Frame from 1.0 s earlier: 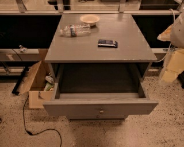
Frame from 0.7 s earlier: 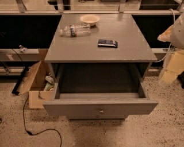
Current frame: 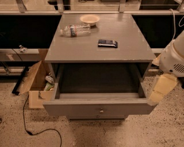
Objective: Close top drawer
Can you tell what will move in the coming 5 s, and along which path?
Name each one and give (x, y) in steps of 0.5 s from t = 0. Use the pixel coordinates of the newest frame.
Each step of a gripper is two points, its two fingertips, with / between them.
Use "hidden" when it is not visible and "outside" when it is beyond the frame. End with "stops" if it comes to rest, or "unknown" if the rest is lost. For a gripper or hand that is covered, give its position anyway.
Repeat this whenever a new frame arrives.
gray wooden drawer: (100, 89) (100, 89) (100, 89) (100, 89) (100, 89) (100, 89) (100, 87) (100, 86) (99, 86) (99, 84) (99, 82)
robot gripper with yellow fingers: (152, 62)/(150, 104) (146, 81)/(144, 105) (139, 100)/(138, 106) (137, 102)/(136, 106) (129, 106)/(129, 111) (123, 108)/(123, 112) (121, 105)/(120, 109) (118, 103)/(118, 106) (118, 102)/(117, 105) (121, 99)/(120, 102) (124, 97)/(124, 100)

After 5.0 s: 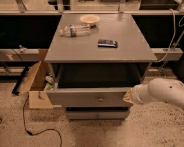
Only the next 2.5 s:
gray wooden drawer: (99, 82) (99, 80) (99, 77) (99, 76) (99, 75) (99, 74)
robot gripper with yellow fingers: (124, 97)/(124, 100) (125, 92)/(125, 95) (125, 87)/(124, 90) (126, 86)/(125, 89) (126, 86)/(126, 89) (127, 86)/(127, 88)

